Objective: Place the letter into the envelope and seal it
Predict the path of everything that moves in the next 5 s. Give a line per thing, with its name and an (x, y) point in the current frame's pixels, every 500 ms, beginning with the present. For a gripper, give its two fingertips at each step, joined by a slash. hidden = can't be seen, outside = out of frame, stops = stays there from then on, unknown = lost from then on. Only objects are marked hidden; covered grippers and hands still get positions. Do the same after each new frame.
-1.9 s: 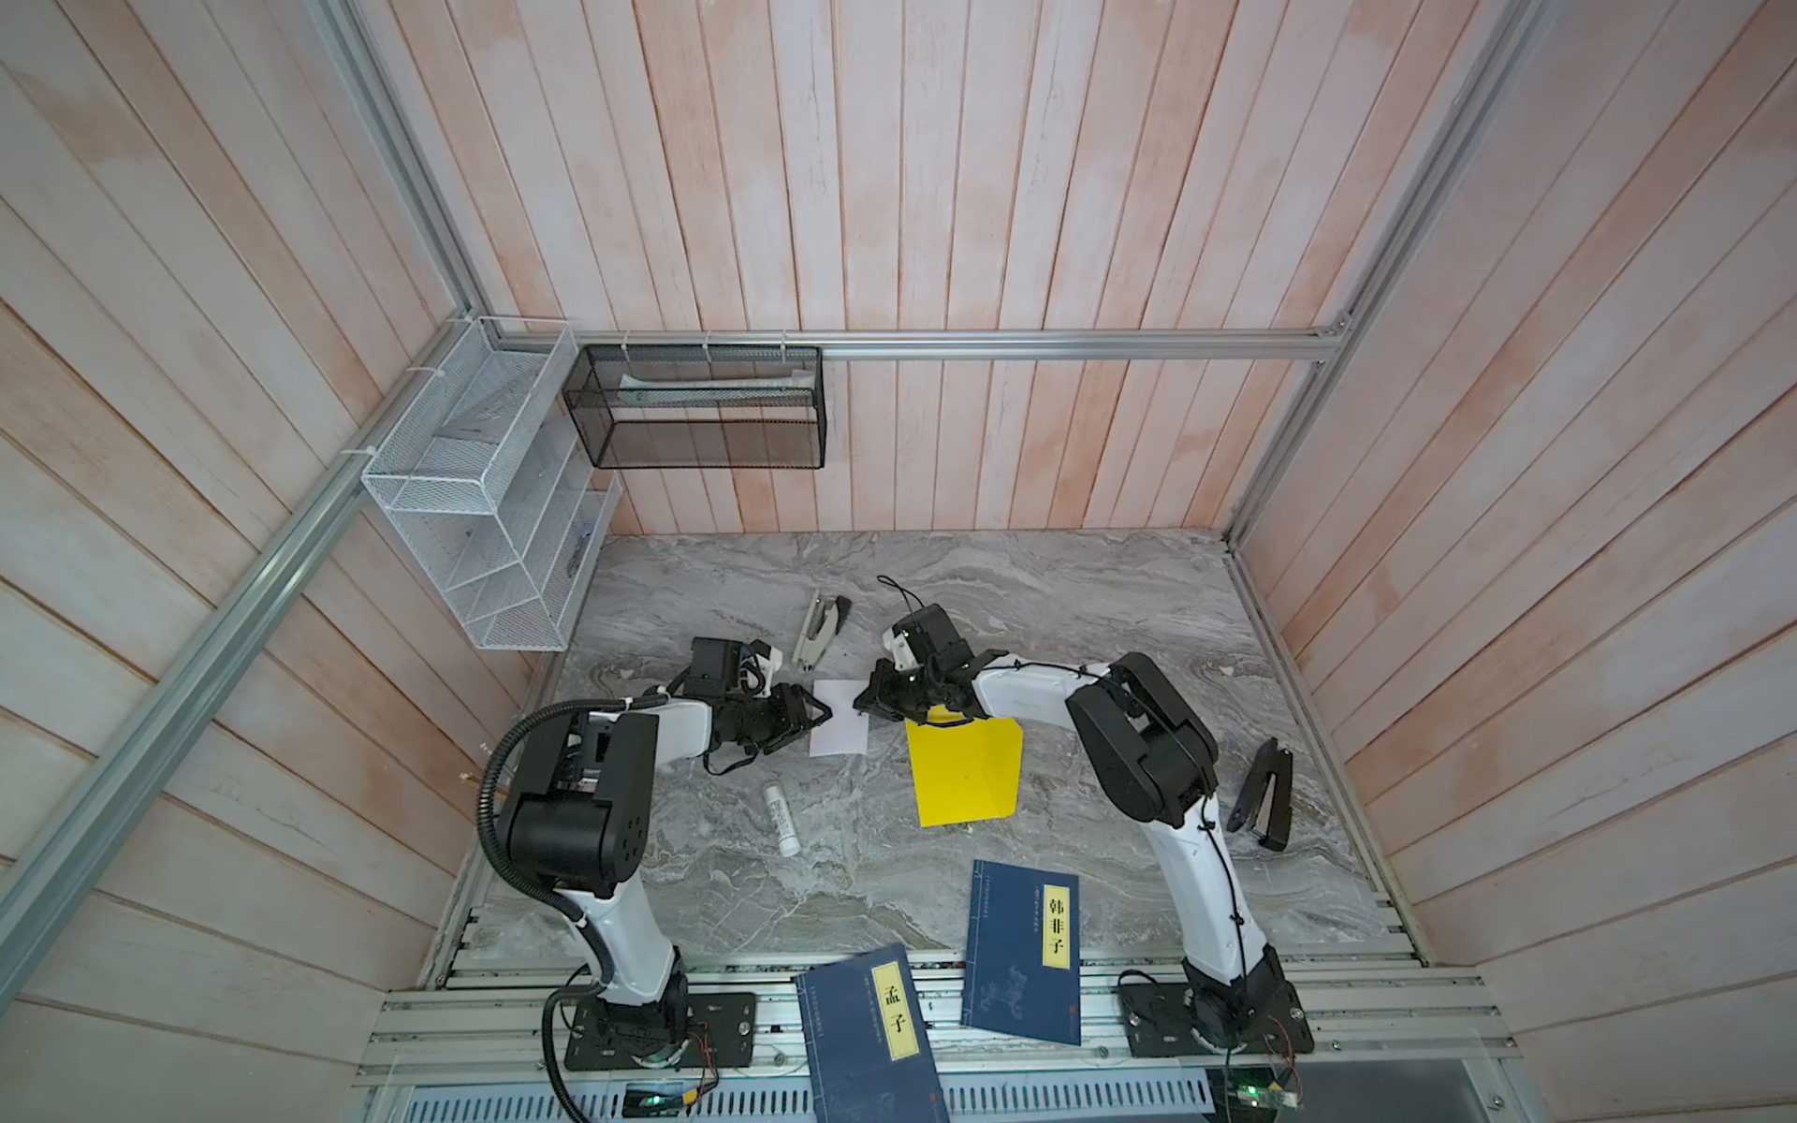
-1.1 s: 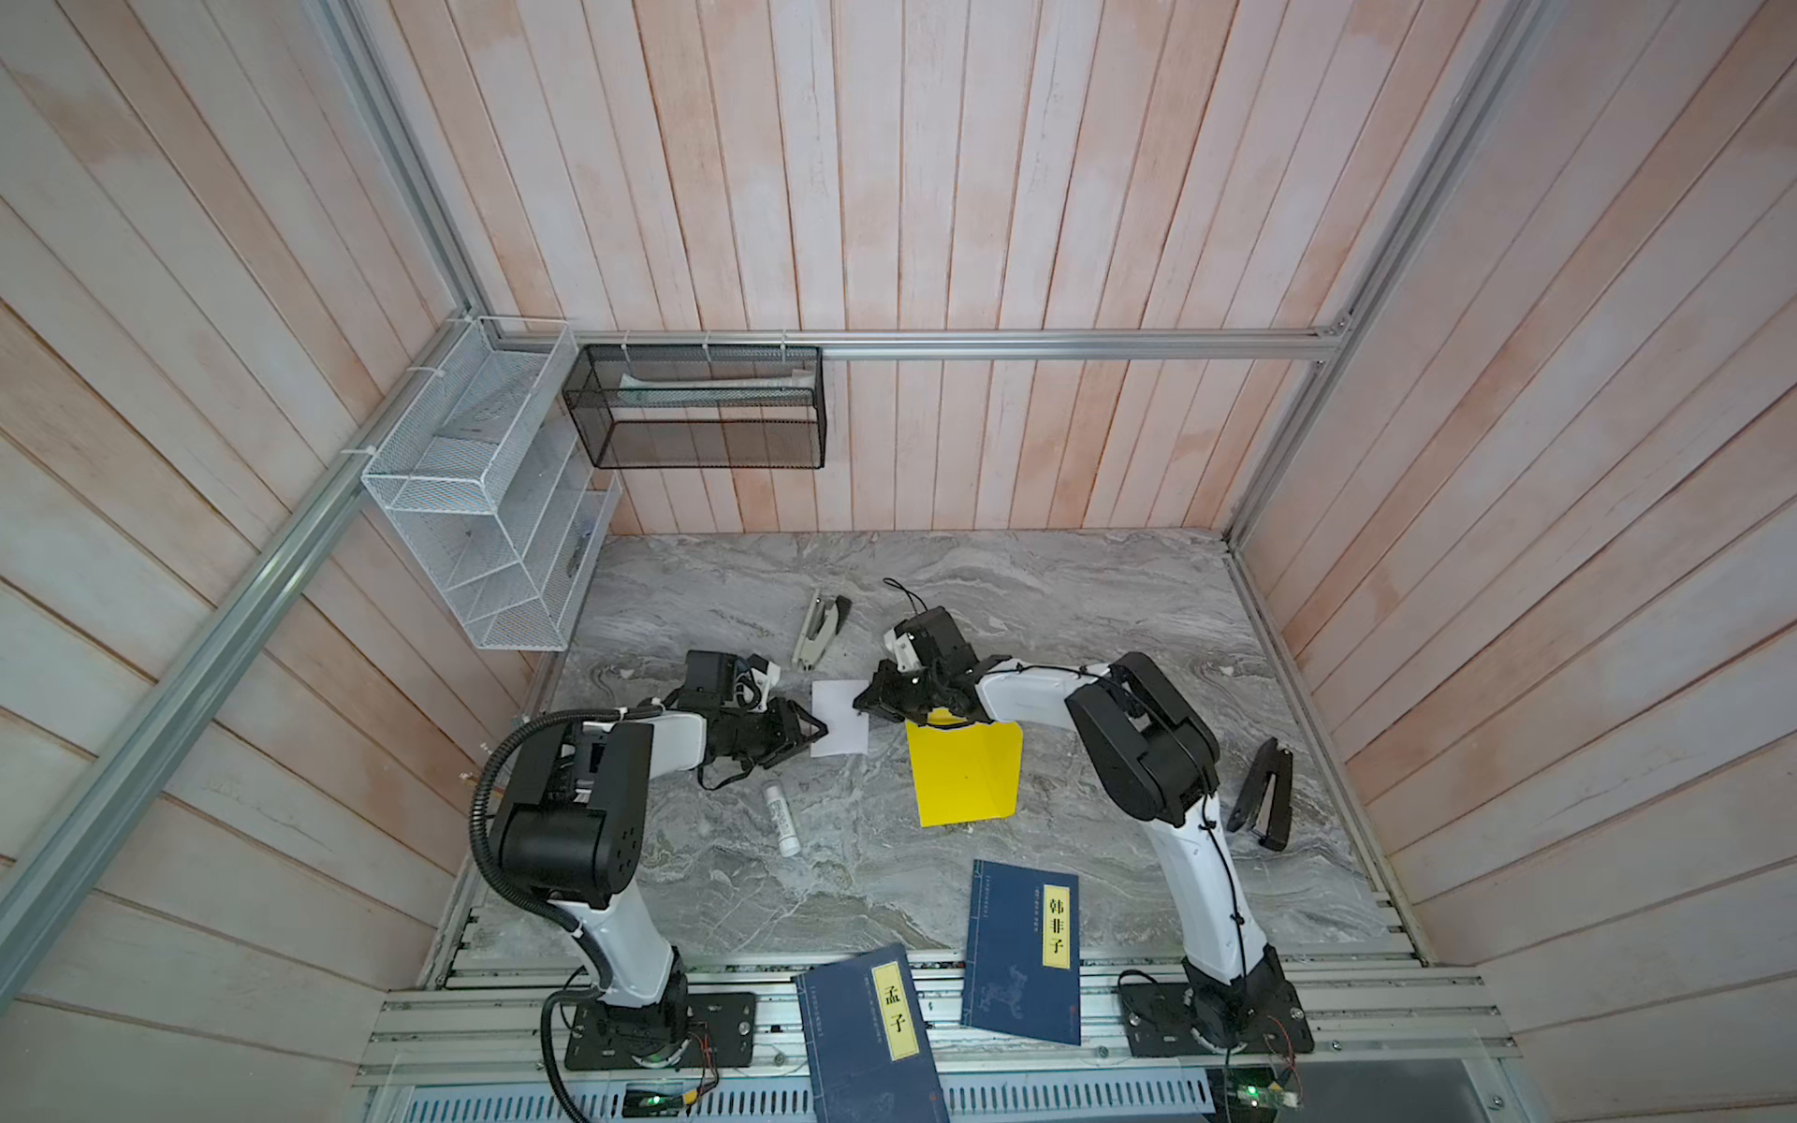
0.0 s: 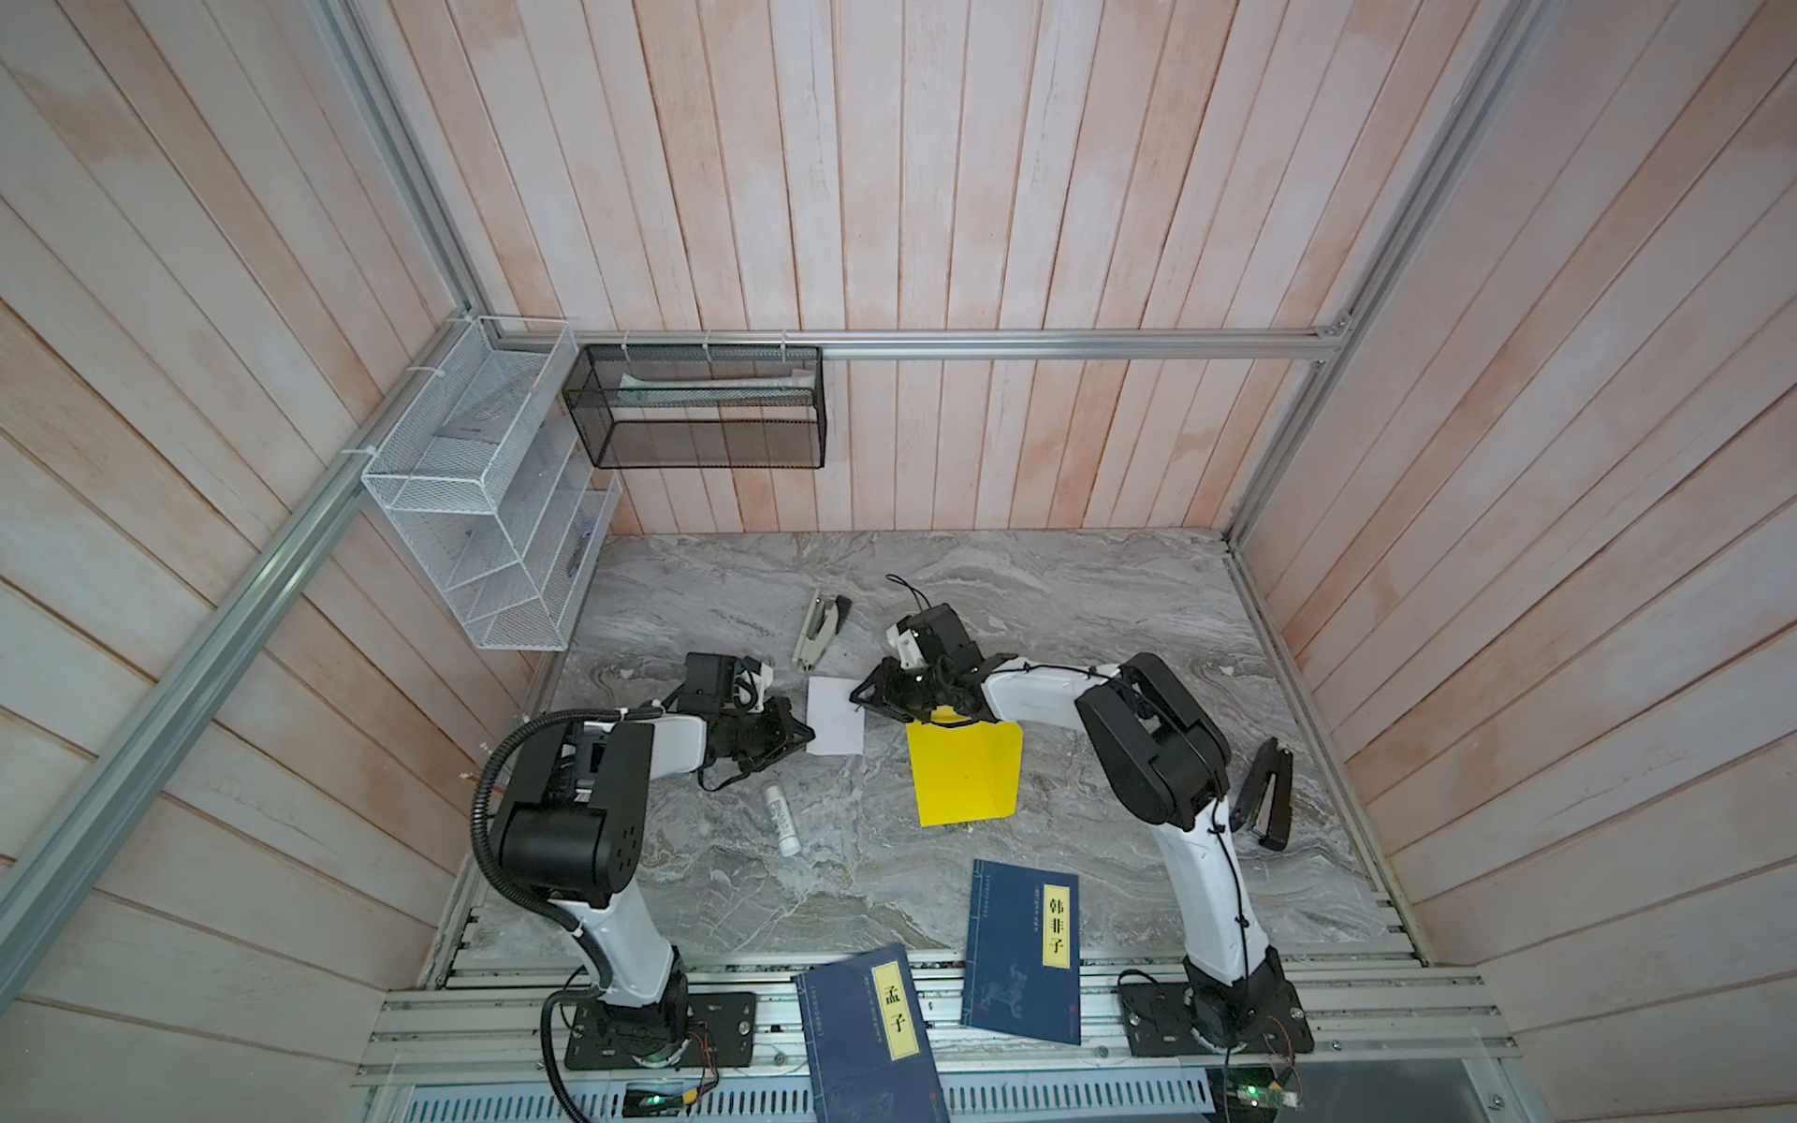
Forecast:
white letter: (834, 716) (830, 658) (868, 614) (907, 610) (921, 611) (953, 605) (1000, 631) (1018, 696) (1021, 724) (1020, 737) (1017, 746)
robot's left gripper: (813, 736)/(814, 736) (807, 673)/(808, 673) (845, 638)/(846, 638) (880, 635)/(881, 634) (895, 636)/(896, 635) (884, 642)/(905, 637) (882, 661)/(912, 659) (908, 715)/(939, 715) (944, 732)/(946, 732) (929, 749)/(930, 749) (929, 752)/(930, 752)
robot's right gripper: (850, 697)/(862, 704) (883, 616)/(900, 617) (928, 645)/(943, 643) (928, 638)/(938, 634) (929, 634)/(932, 634) (939, 633)/(939, 634) (1000, 646)/(1000, 646) (1018, 726)/(1019, 726) (1022, 752)/(1022, 752) (1021, 765)/(1022, 765) (1019, 770)/(1020, 770)

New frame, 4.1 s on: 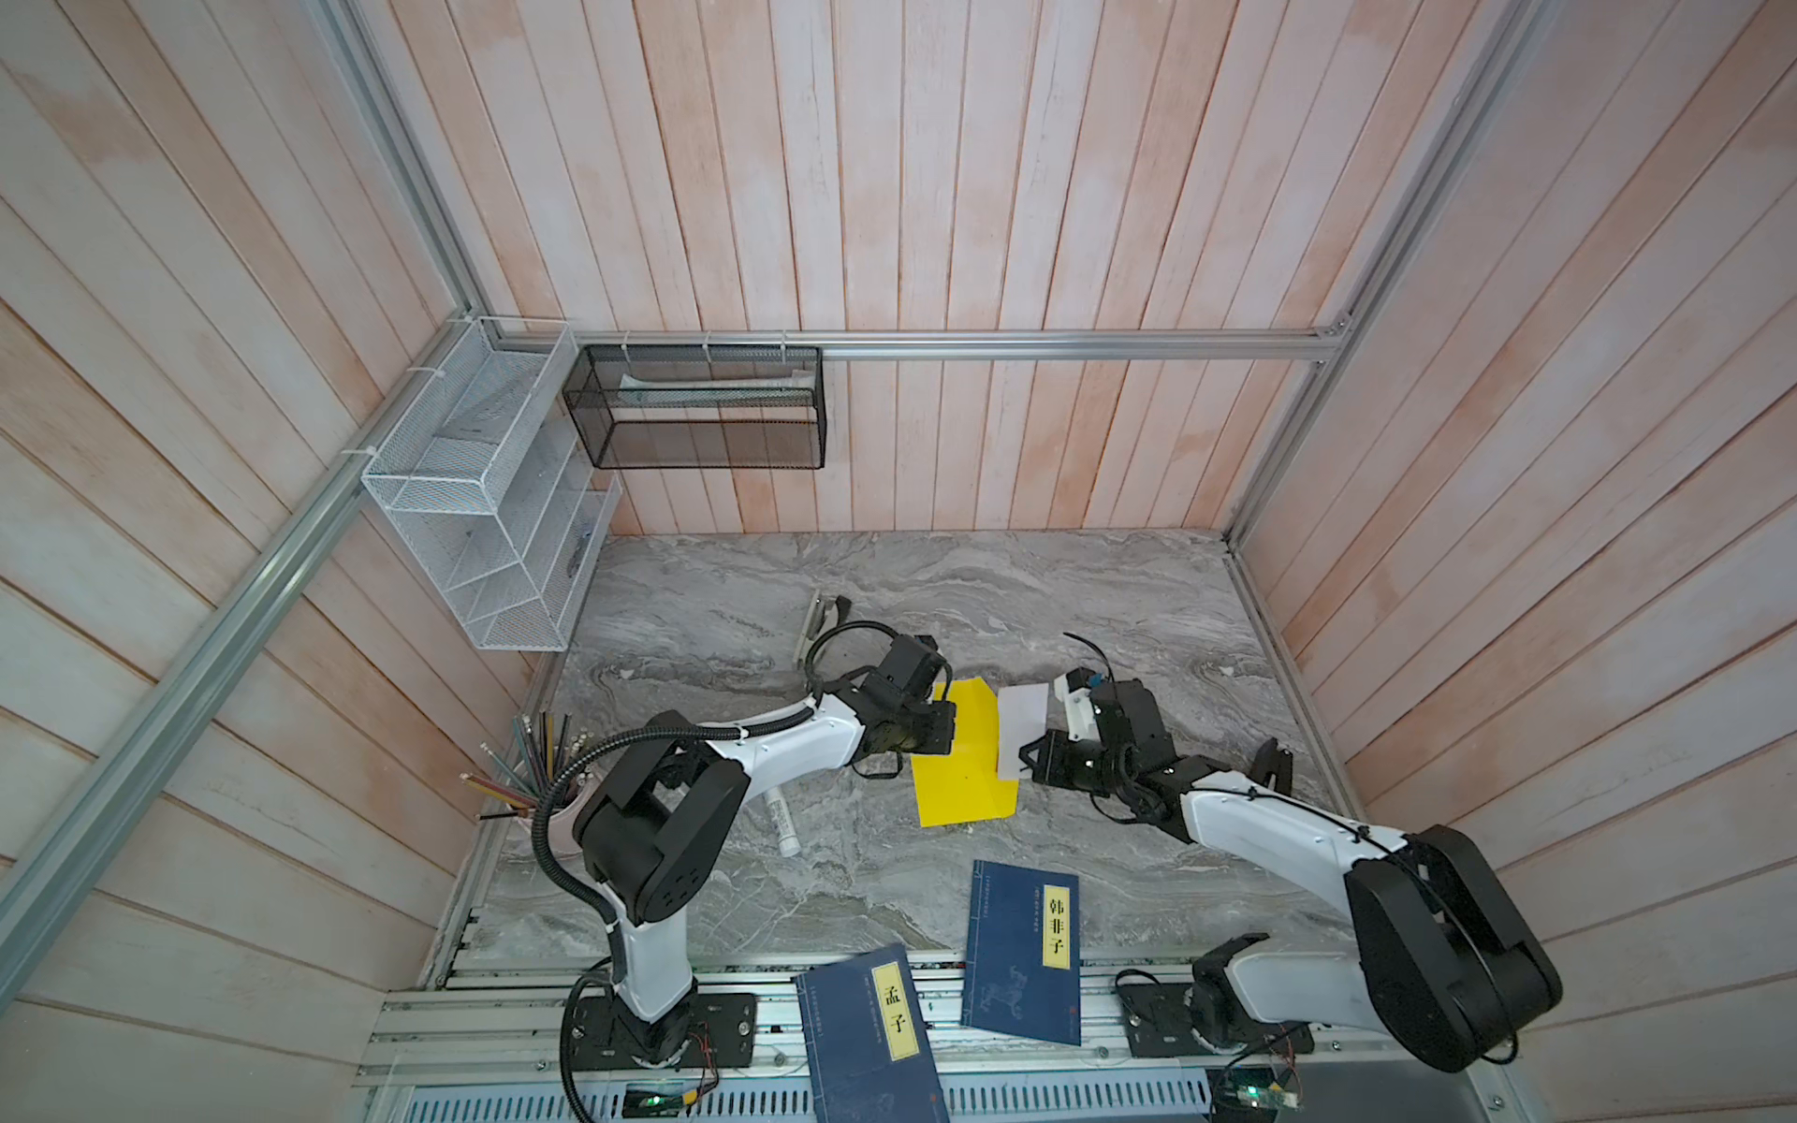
white letter: (1022, 730) (1019, 739) (1017, 748) (1013, 750) (1009, 750) (1005, 750) (1002, 750) (1000, 750) (997, 750) stops
robot's right gripper: (1022, 752)/(1023, 752) (1020, 767)/(1021, 767) (1018, 772)/(1019, 772) (1013, 781)/(1014, 781) (1003, 778)/(1004, 779) (986, 765)/(998, 769) (1009, 744)/(1024, 749) (1008, 739)/(1021, 743) (1008, 741)/(1017, 744) (999, 732)/(1007, 736) (993, 734)/(1002, 737)

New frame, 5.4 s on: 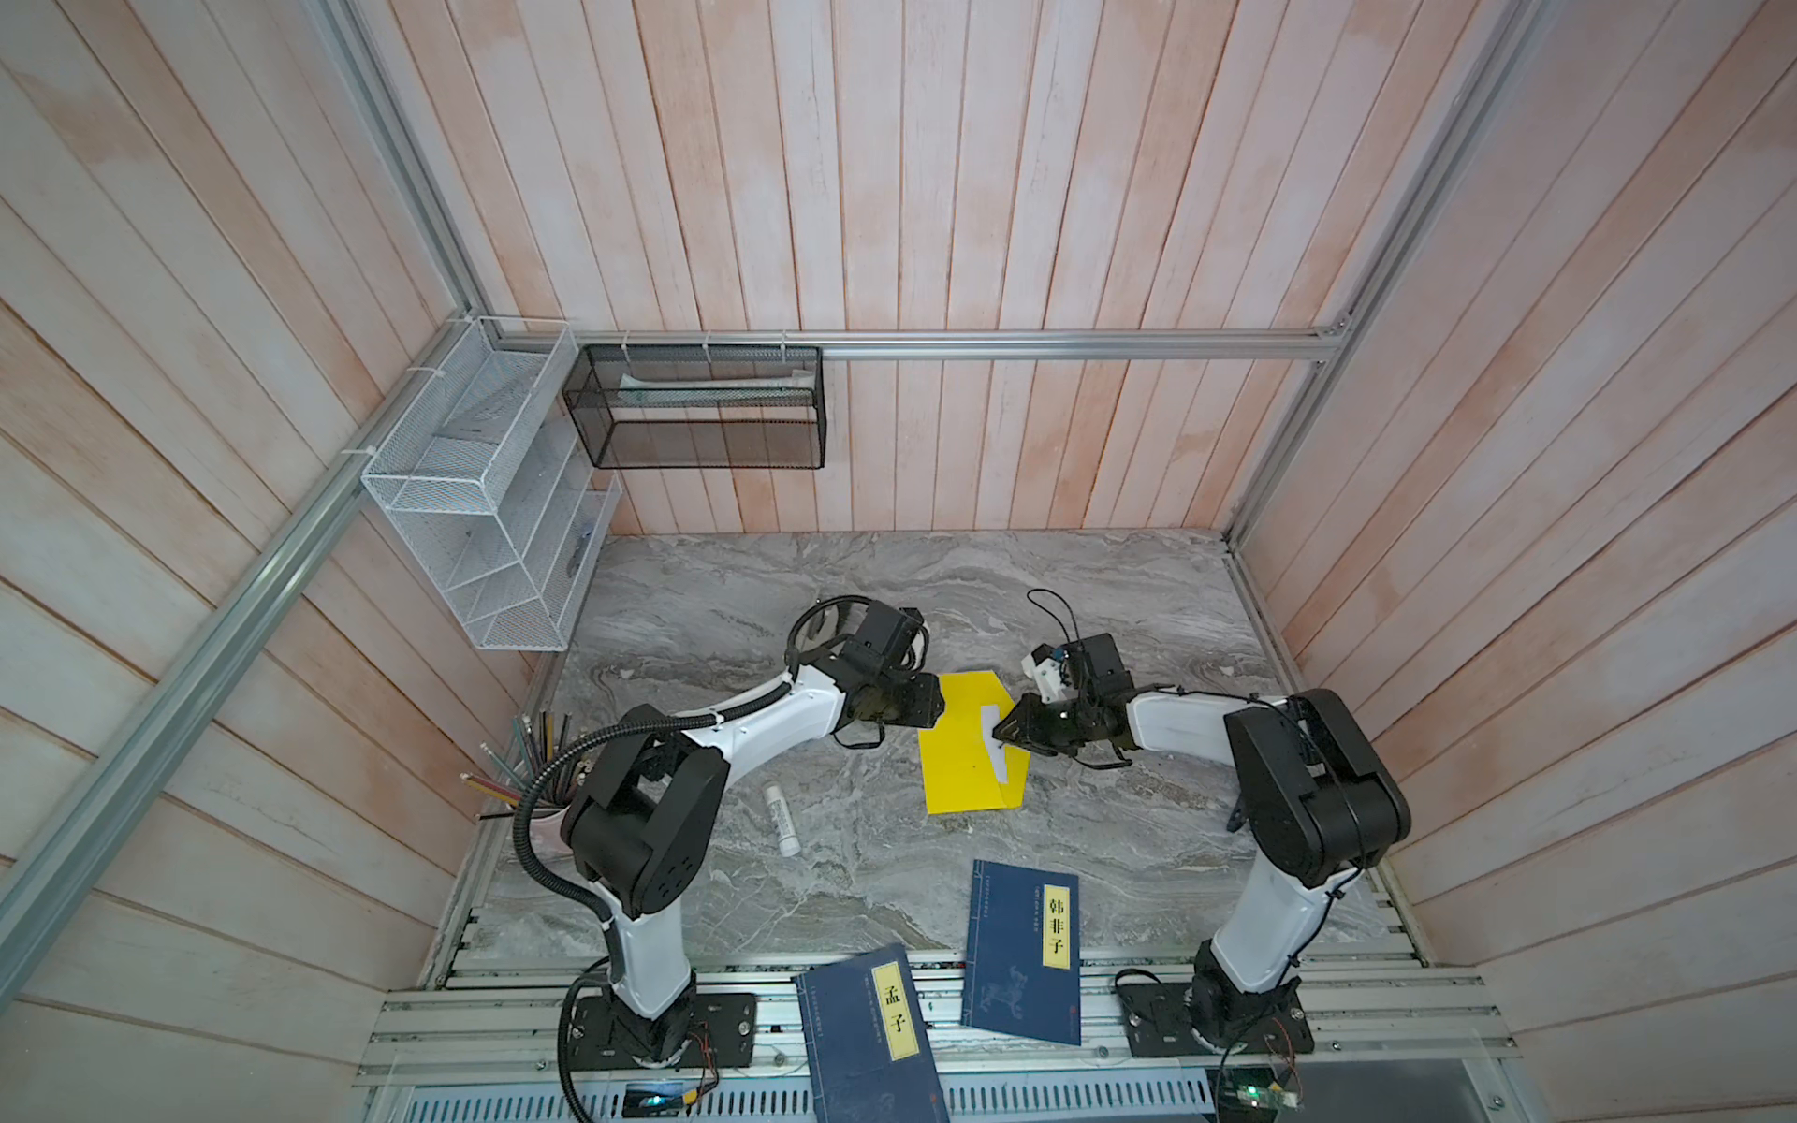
robot's left gripper: (918, 706)/(944, 708) (908, 739)/(933, 738) (918, 740)/(936, 739) (921, 738)/(938, 738) (922, 737)/(939, 736) (921, 736)/(938, 736) (912, 718)/(935, 718) (871, 684)/(901, 684) (785, 748)/(833, 739) (746, 823)/(800, 803) (757, 836)/(800, 818)
robot's right gripper: (994, 734)/(1002, 737) (994, 734)/(1002, 737) (993, 734)/(1002, 737) (983, 733)/(993, 736) (977, 732)/(988, 737) (979, 720)/(996, 726) (1012, 660)/(1032, 665) (1037, 713)/(1057, 719) (990, 741)/(1010, 742) (957, 755)/(977, 754) (956, 753)/(975, 752)

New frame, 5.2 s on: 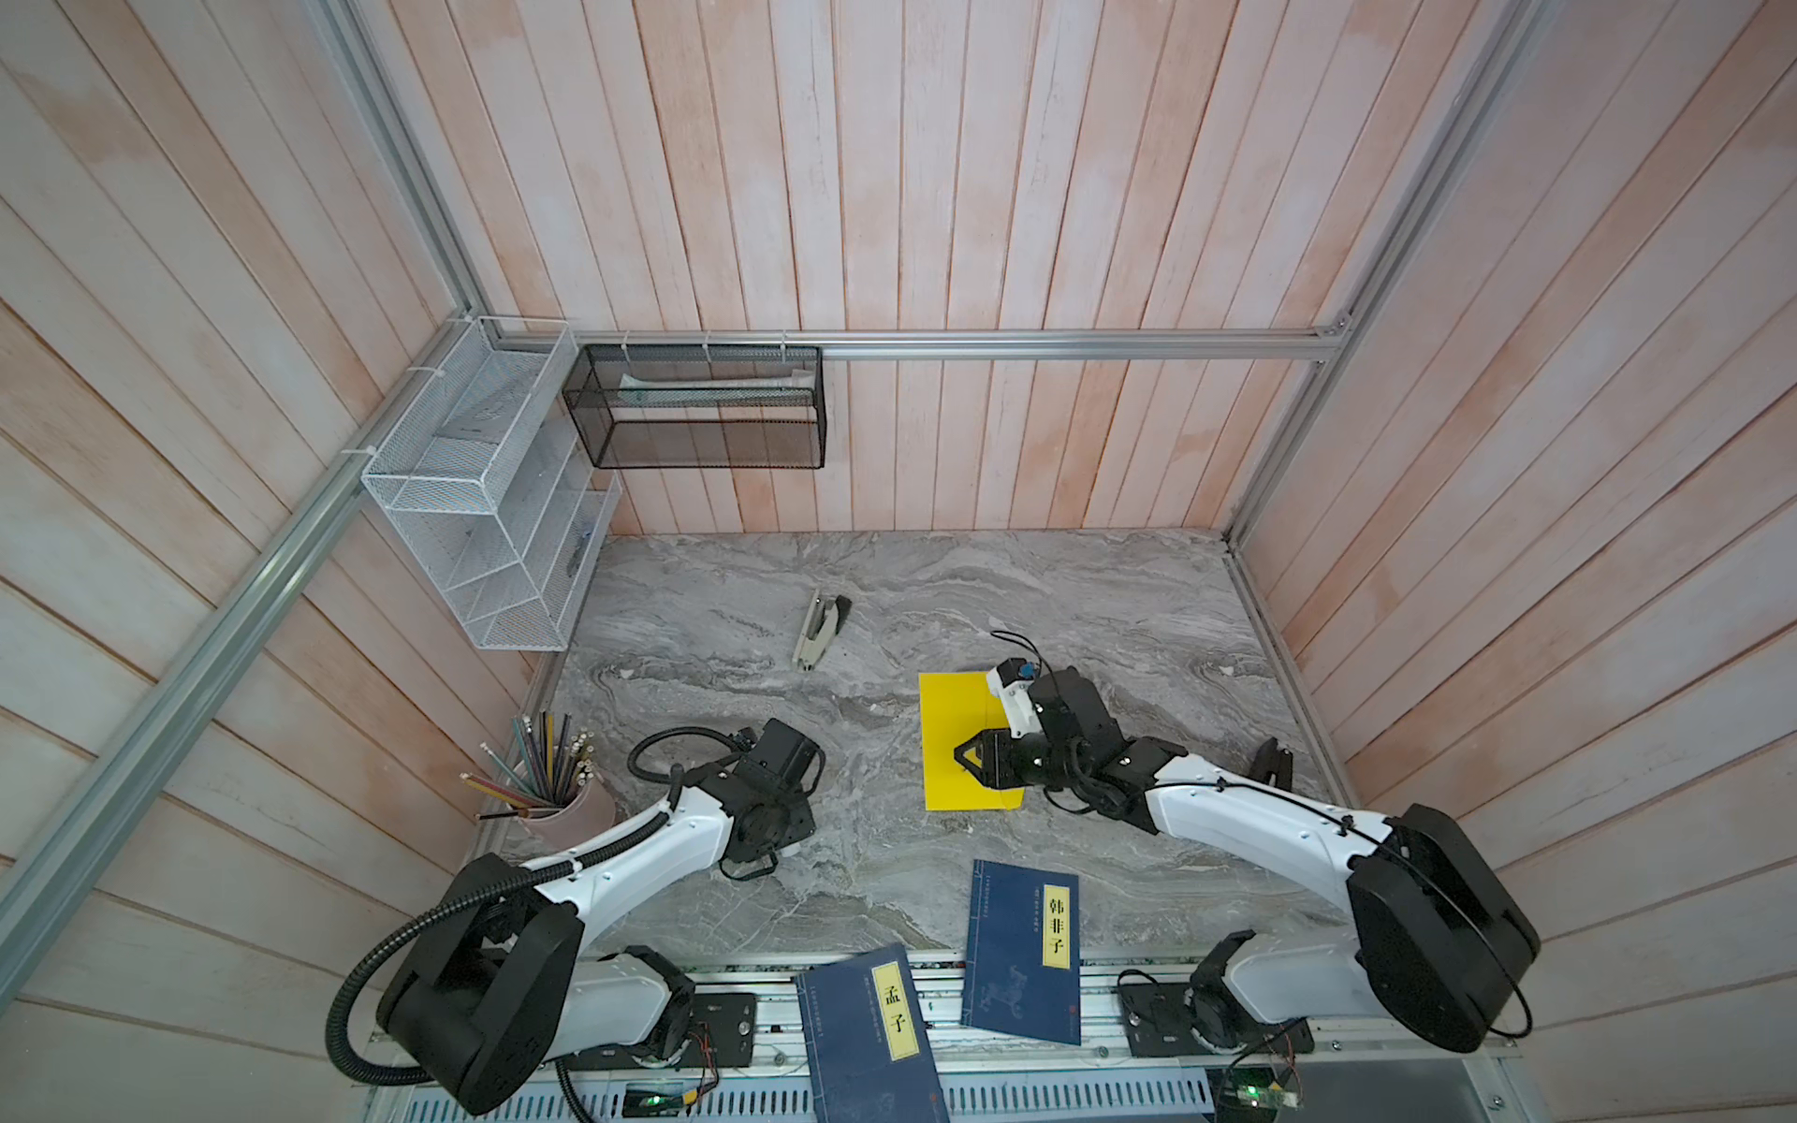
white glue stick: hidden hidden hidden (921, 670) (959, 665) (972, 664) stops
translucent glue cap: hidden hidden hidden (928, 639) (974, 631) (990, 628) stops
robot's left gripper: (767, 834)/(799, 821) (779, 831)/(797, 825) (842, 750)/(860, 749) (921, 673)/(938, 678) (963, 669)/(980, 677) (964, 667)/(996, 685) (967, 669)/(1002, 690) (981, 672)/(1009, 691) stops
robot's right gripper: (956, 753)/(975, 751) (955, 751)/(974, 749) (955, 727)/(974, 727) (960, 651)/(982, 650) (954, 652)/(976, 651) (968, 648)/(979, 649) (975, 641)/(987, 641) (976, 653)/(987, 652) (976, 655)/(987, 654) (971, 654)/(983, 652) (967, 649)/(998, 643)

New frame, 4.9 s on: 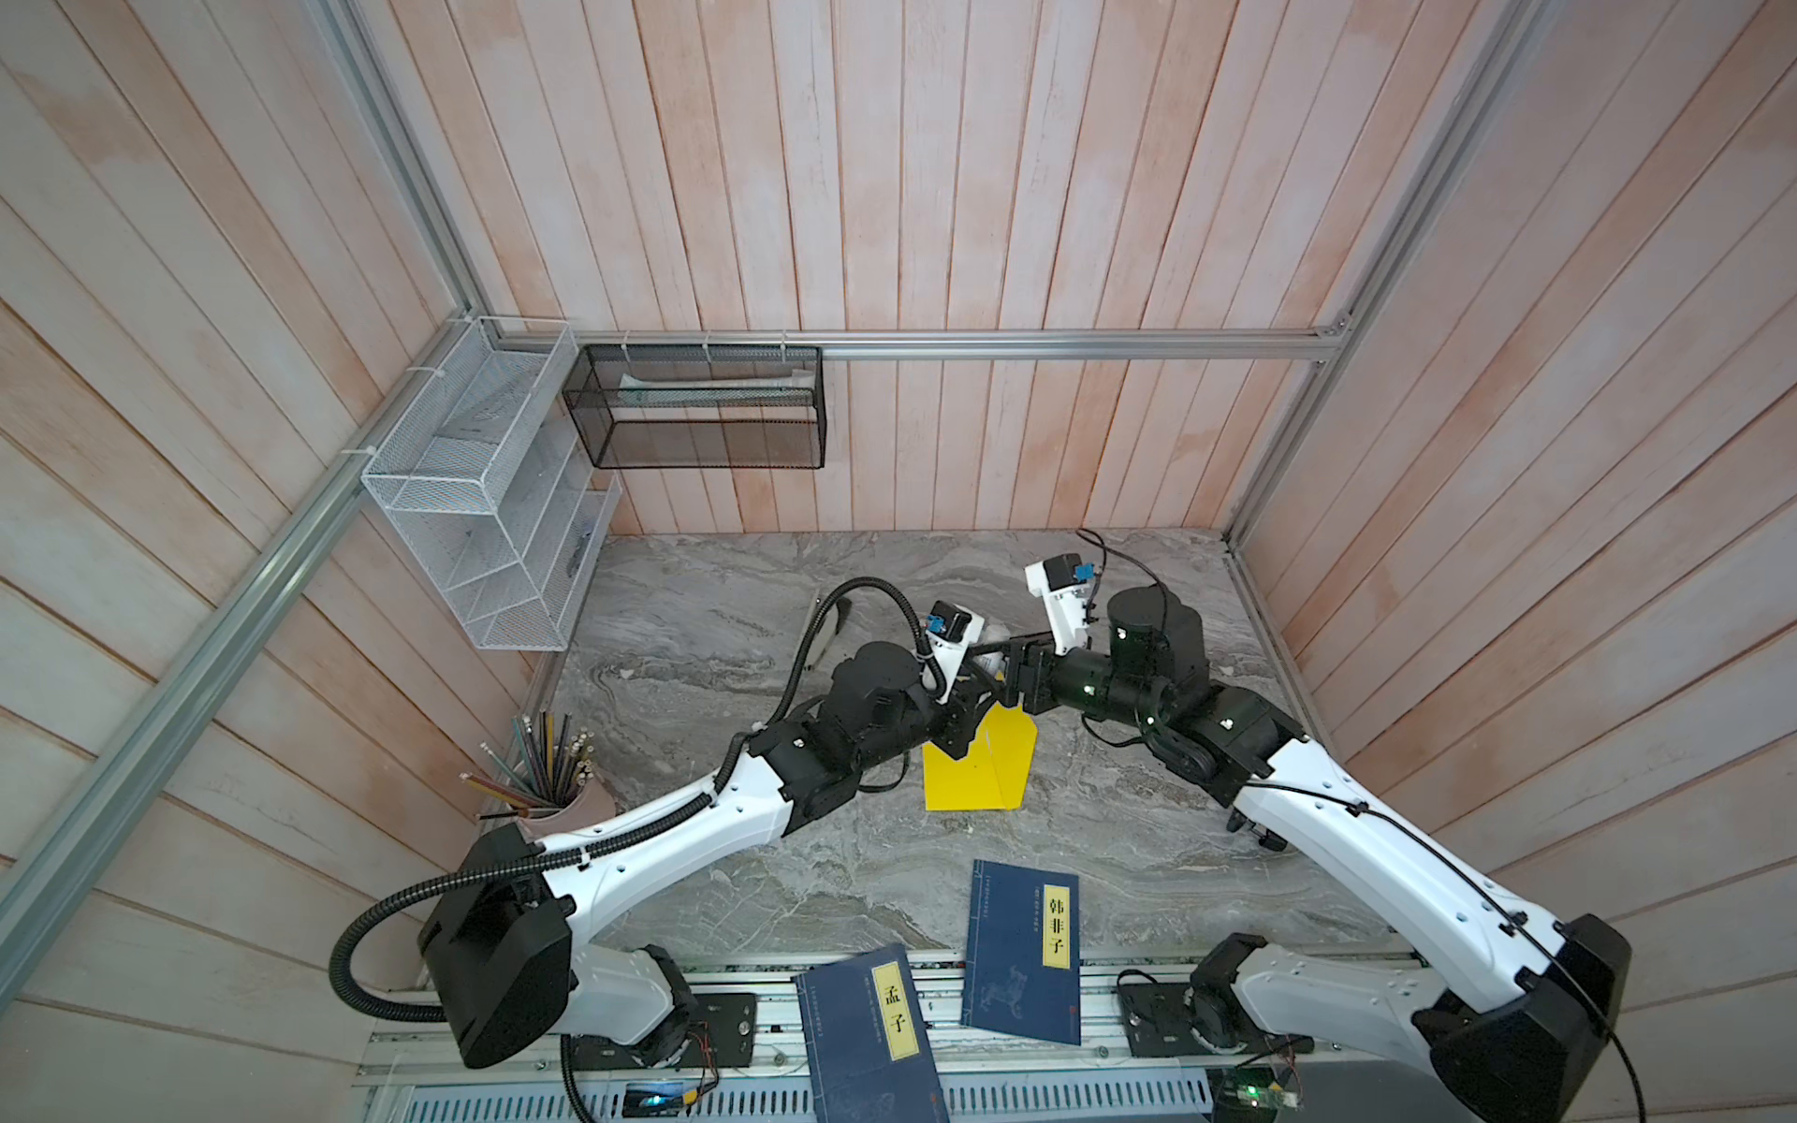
robot's right gripper: (963, 654)/(993, 647) (976, 629)/(1004, 630) (971, 640)/(990, 642) (972, 640)/(984, 642) (975, 639)/(986, 640) (978, 632)/(990, 631) (1006, 573)/(1020, 573) (1065, 583)/(1079, 585) (1082, 659)/(1098, 662) (1075, 702)/(1089, 705) (1072, 719)/(1086, 722)

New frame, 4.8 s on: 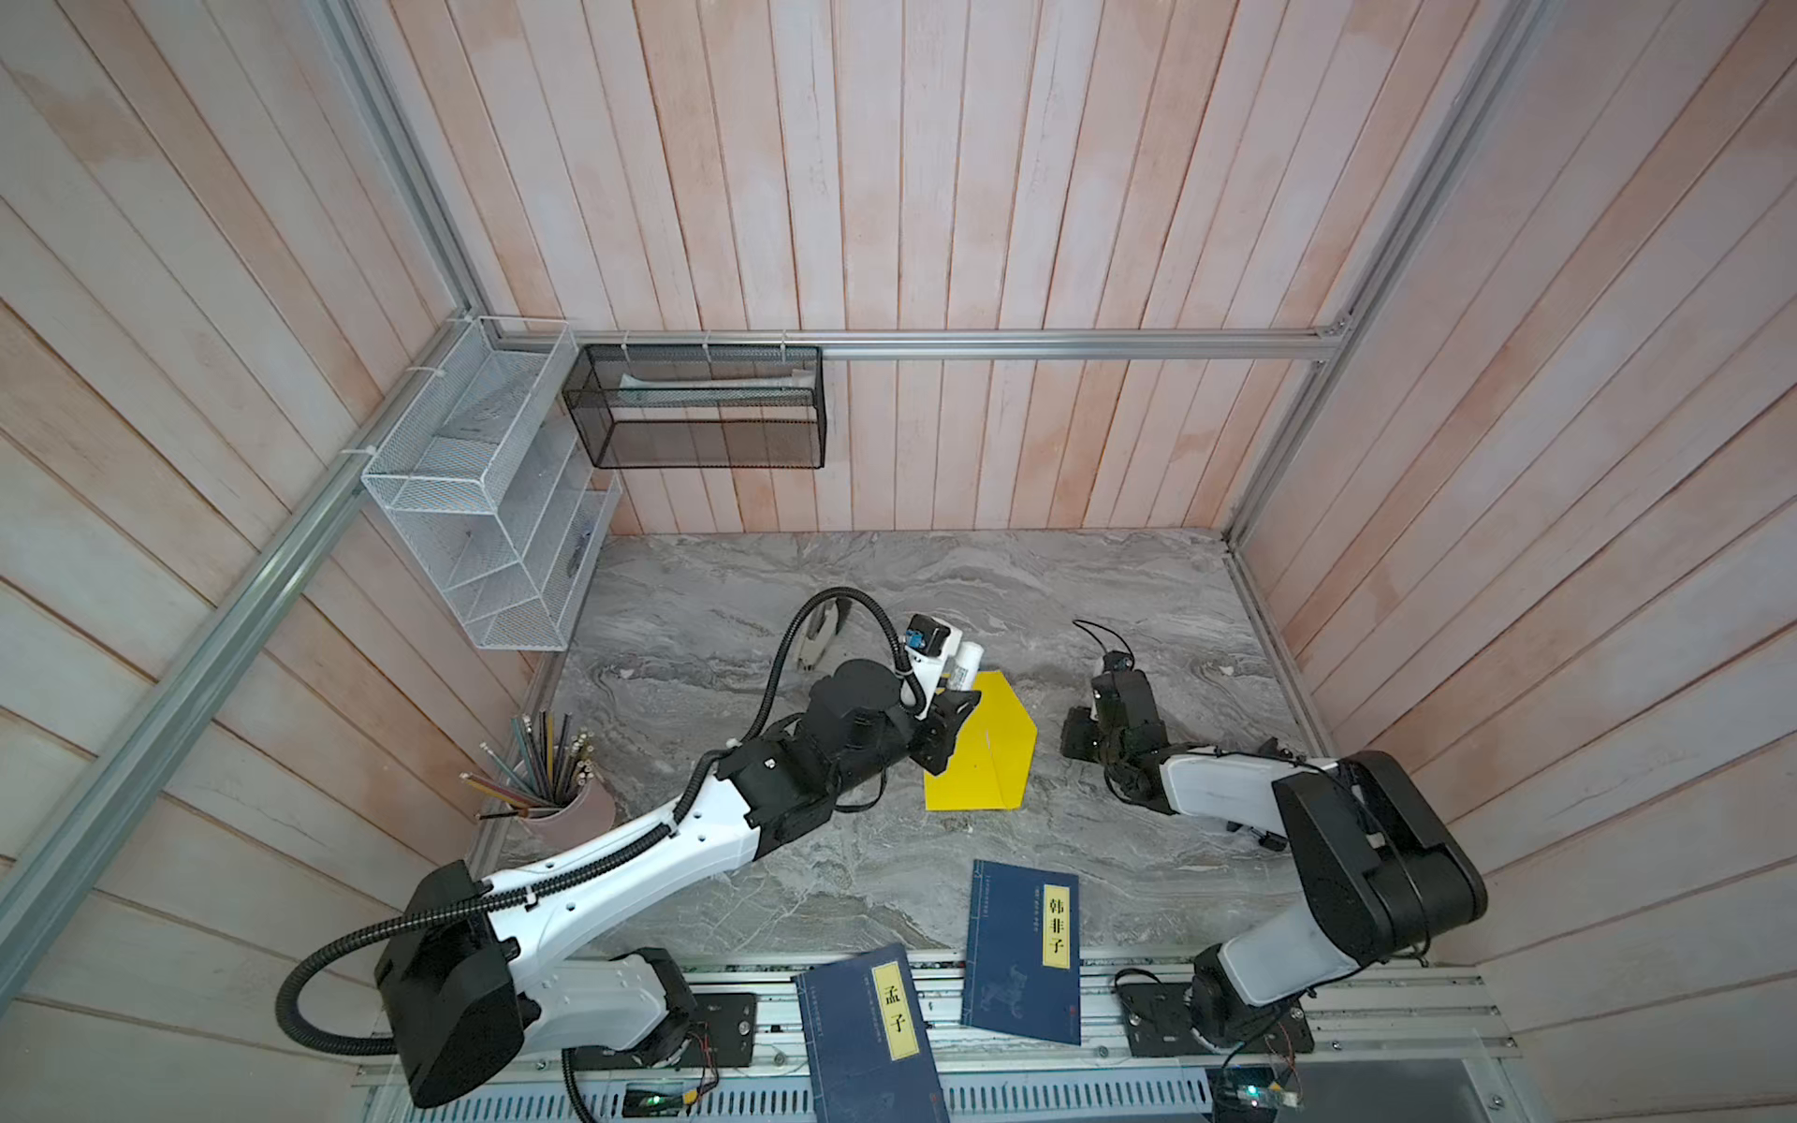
robot's right gripper: (1072, 720)/(1087, 723) (1071, 719)/(1087, 723) (1070, 723)/(1098, 728) (1057, 651)/(1084, 653) (1013, 666)/(1019, 652) (972, 656)/(978, 643) (960, 645)/(964, 639) (953, 649)/(958, 643) stops

